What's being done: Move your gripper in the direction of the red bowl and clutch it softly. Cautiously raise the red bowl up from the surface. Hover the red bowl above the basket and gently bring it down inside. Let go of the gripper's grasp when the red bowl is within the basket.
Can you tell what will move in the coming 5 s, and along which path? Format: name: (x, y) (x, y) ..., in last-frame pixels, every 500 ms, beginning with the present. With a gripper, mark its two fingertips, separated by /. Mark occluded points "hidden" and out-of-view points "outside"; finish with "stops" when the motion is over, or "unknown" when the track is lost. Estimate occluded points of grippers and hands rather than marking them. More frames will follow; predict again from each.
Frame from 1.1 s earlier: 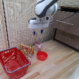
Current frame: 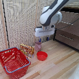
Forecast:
red bowl: (42, 56) (42, 56) (42, 56) (42, 56) (43, 56) (43, 56) (44, 50) (43, 41) (38, 40) (29, 44) (20, 48)
gripper: (47, 40)/(41, 41) (51, 46)/(44, 47) (51, 52)/(45, 54) (51, 55)/(45, 57) (49, 56)/(48, 56) (48, 55)/(48, 55) (49, 48)/(49, 48) (49, 40)/(49, 41) (44, 35)/(44, 35) (36, 37)/(36, 37) (27, 45)/(27, 45)

